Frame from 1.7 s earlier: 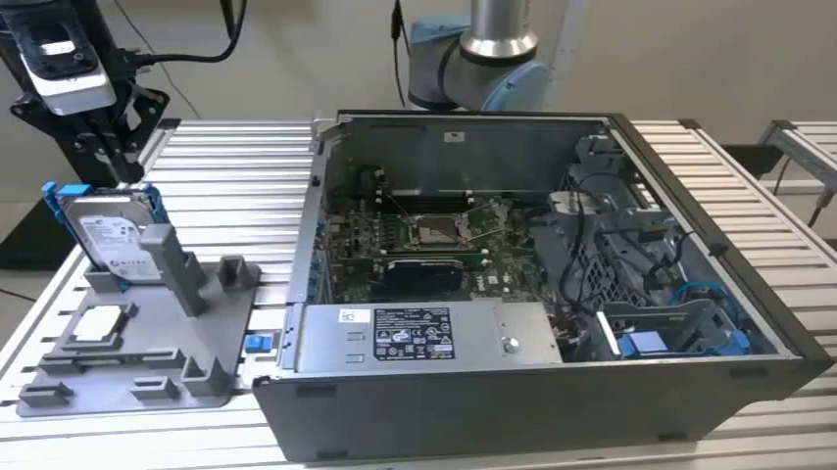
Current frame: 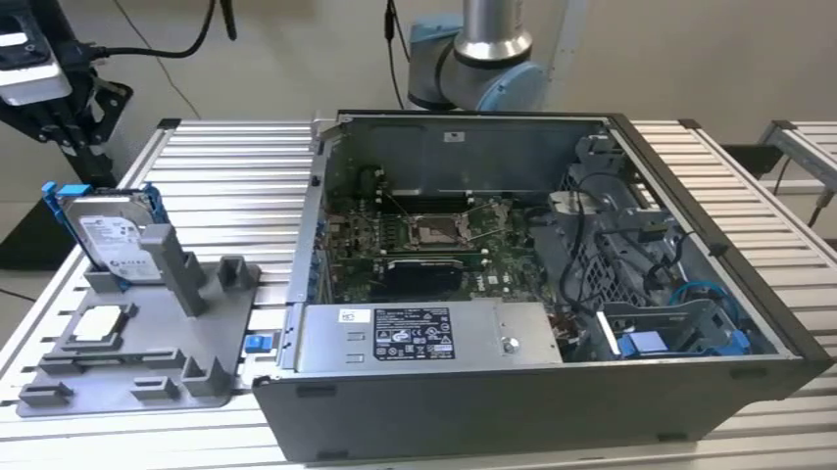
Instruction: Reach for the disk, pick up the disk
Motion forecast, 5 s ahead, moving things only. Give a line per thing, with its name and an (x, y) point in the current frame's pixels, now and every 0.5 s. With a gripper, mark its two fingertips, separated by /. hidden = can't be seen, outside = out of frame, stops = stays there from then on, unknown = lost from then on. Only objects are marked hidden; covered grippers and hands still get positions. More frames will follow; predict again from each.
gripper: (96, 173)/(96, 173) (75, 173)/(75, 173) (66, 174)/(66, 174) stops

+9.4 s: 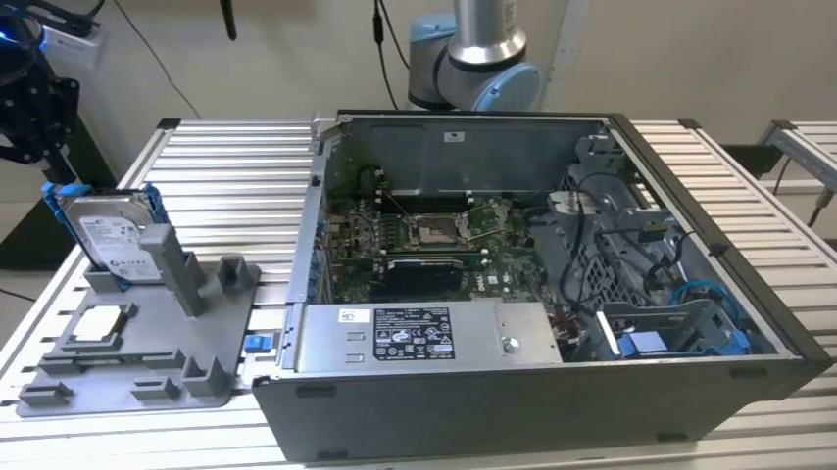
gripper: (64, 183)/(64, 183) (65, 184)/(65, 184) (65, 183)/(65, 183) (85, 151)/(27, 199) (85, 151)/(27, 199) (85, 151)/(27, 199) (86, 151)/(28, 199) (89, 151)/(32, 199) (91, 157)/(39, 205) (93, 163)/(45, 212) (96, 169)/(51, 218)

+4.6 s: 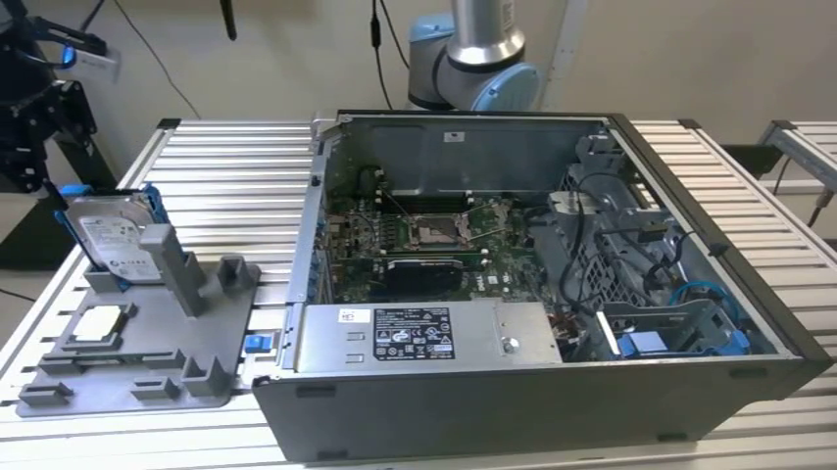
gripper: (94, 164)/(46, 213) (96, 170)/(53, 219) (99, 176)/(59, 225) (102, 182)/(64, 232) (105, 188)/(68, 238) (109, 194)/(72, 244) (110, 198)/(75, 247) (112, 199)/(77, 249) (113, 202)/(79, 251) stops

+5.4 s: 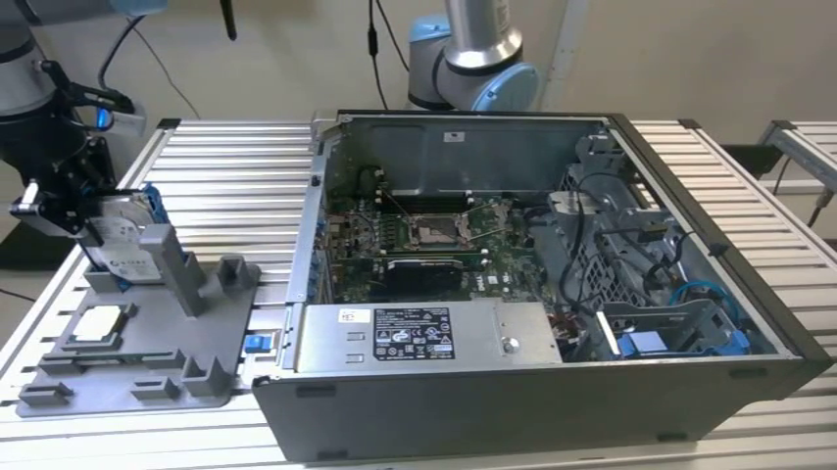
hard disk in blue caddy: (123, 238) (123, 237) (123, 237) (123, 237) (123, 236) (123, 236) (123, 236) (123, 235) (122, 233) (121, 230) (117, 222)
gripper: (116, 205)/(82, 255) (116, 205)/(82, 255) (105, 236)/(105, 236) (105, 236)/(105, 236) (105, 236)/(105, 236) (105, 236)/(105, 236) (106, 235)/(106, 235) (105, 236)/(105, 236) (105, 235)/(105, 235) (102, 231)/(102, 231) (98, 224)/(98, 224)

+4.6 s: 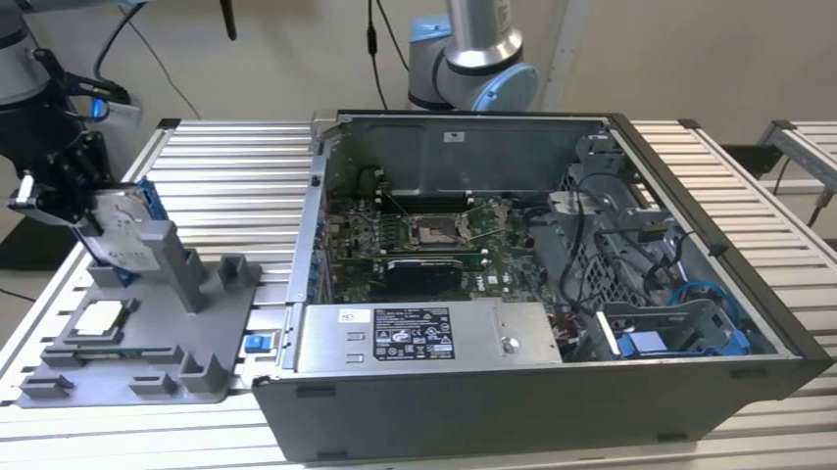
hard disk in blue caddy: (120, 228) (116, 220) (112, 212) (107, 202) (101, 187) (93, 171) (84, 152) (74, 128) (65, 111) (58, 96) (46, 76)
gripper: (101, 230)/(101, 230) (96, 222)/(96, 222) (90, 213)/(90, 213) (84, 203)/(84, 203) (74, 188)/(74, 188) (63, 171)/(63, 171) (51, 153)/(51, 153) (39, 134)/(39, 134) (25, 114)/(25, 114) (10, 92)/(10, 92) outside

